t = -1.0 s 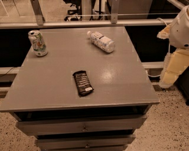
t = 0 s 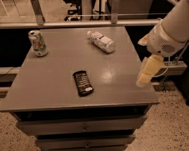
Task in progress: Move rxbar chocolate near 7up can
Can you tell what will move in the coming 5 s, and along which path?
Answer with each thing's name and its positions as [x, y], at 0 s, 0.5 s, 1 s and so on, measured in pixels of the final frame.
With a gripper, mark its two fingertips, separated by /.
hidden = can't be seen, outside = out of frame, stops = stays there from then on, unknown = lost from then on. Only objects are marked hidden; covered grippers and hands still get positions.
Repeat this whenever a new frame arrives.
black chocolate rxbar: [83, 83] [83, 83] [83, 83] [83, 83] [83, 83] [83, 83] [81, 81] [80, 80] [76, 71] [75, 68] [71, 60]
robot gripper: [140, 85]/[139, 43] [120, 86]/[122, 49] [102, 90]/[107, 56] [89, 94]/[95, 61] [82, 95]/[87, 65] [79, 92]/[83, 67] [78, 82]/[80, 66] [77, 71]/[77, 65] [74, 60]/[73, 58] [73, 57]/[72, 55] [69, 51]/[69, 49]

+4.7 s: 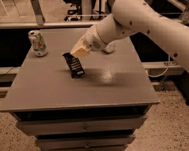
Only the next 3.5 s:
black chocolate rxbar: [74, 65] [69, 58] [63, 53] [58, 51] [56, 51] [56, 52] stops
robot gripper: [72, 55]/[71, 53] [68, 49]/[67, 47] [63, 44]/[62, 43] [58, 43]/[57, 41] [55, 44]/[54, 42] [57, 47]/[62, 37] [60, 50]/[70, 31] [62, 53]/[76, 28]

